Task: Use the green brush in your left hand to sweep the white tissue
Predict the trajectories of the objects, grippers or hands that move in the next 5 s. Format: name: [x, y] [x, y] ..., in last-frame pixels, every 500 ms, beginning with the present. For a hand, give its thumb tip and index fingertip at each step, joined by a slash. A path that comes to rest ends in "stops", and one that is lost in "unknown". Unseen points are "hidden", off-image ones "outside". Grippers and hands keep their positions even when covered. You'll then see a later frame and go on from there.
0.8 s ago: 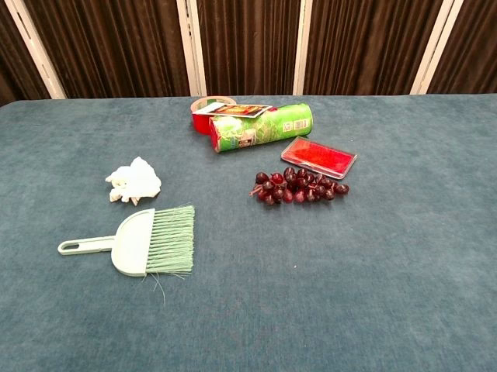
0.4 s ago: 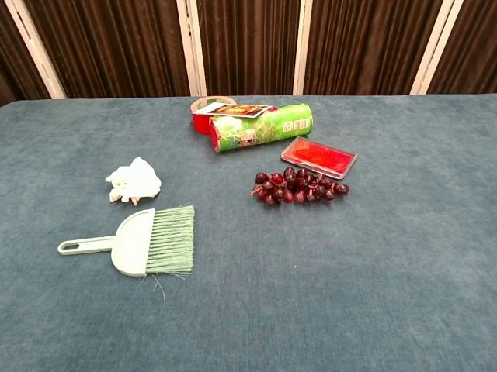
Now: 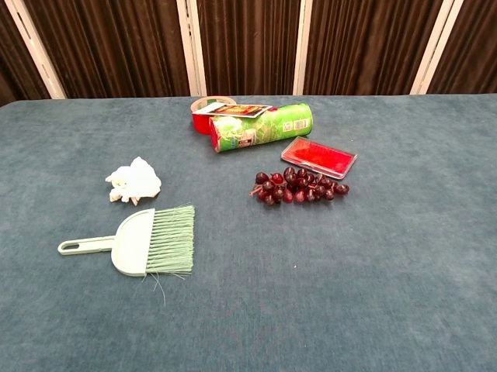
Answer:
light green brush: [140, 243] [140, 243] [140, 243] [139, 243] [145, 221] [162, 185] [161, 179] [58, 157] [36, 133] [83, 151] hidden
larger crumpled white tissue: [129, 184] [129, 184] [129, 184] [129, 184] [129, 184] [129, 184] [129, 184] [78, 184] [42, 185] [36, 185] [16, 183]
smaller crumpled white tissue: [144, 177] [144, 177] [144, 177] [144, 177] [144, 177] [144, 177] [144, 177] [96, 167] [64, 165] [61, 170] [61, 170]
robot hand with orange fingertips: outside [49, 250]/[63, 222] [72, 251]/[82, 227] [90, 256]/[96, 236] [95, 227]/[100, 209] [109, 174]/[116, 159] [114, 165]/[120, 153] outside outside [29, 140]/[36, 128] outside

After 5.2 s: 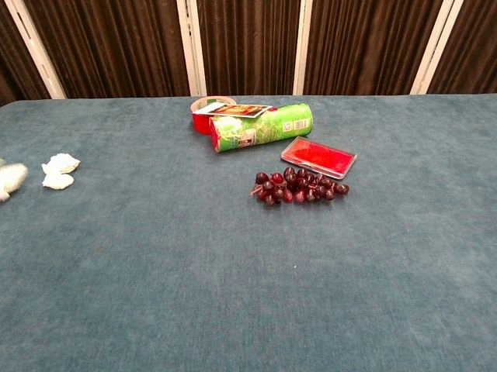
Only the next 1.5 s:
light green brush: hidden hidden [87, 225] [114, 267]
robot hand with orange fingertips: outside outside [26, 222]/[36, 205] [23, 129]/[27, 85]

